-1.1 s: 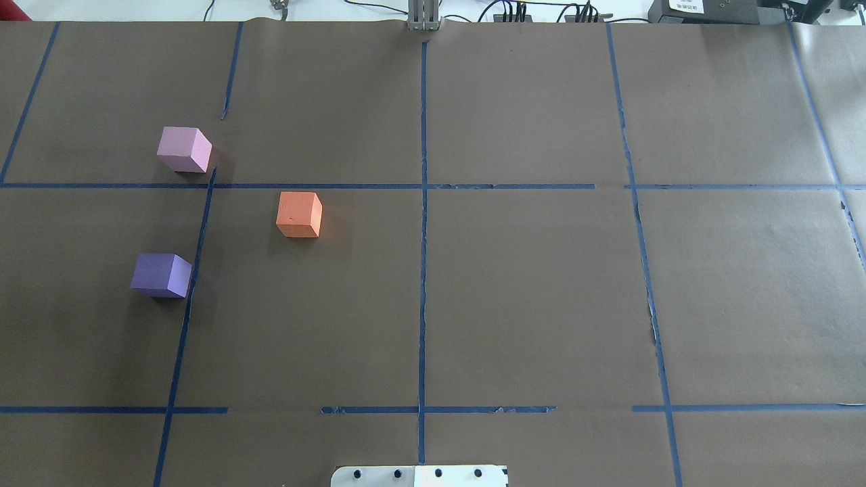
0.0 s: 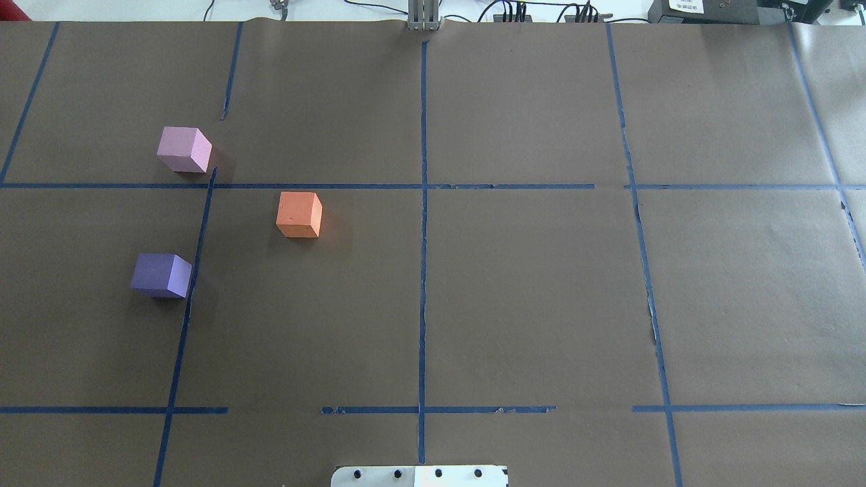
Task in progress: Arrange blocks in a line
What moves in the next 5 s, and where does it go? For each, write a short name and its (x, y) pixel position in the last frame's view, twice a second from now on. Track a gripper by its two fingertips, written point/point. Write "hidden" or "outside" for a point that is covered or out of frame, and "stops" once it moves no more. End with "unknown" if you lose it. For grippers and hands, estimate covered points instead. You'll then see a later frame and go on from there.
orange block: (299, 215) (299, 215) (299, 215) (299, 215) (299, 215) (281, 208) (209, 205) (176, 210) stops
black robot gripper: outside (136, 133)/(80, 133) (277, 170)/(225, 170) (317, 194)/(265, 194) (322, 210)/(275, 210) (302, 208)/(259, 208) (229, 205)/(185, 204) (197, 211)/(152, 209) (165, 194)/(117, 191) (116, 160)/(61, 155) outside

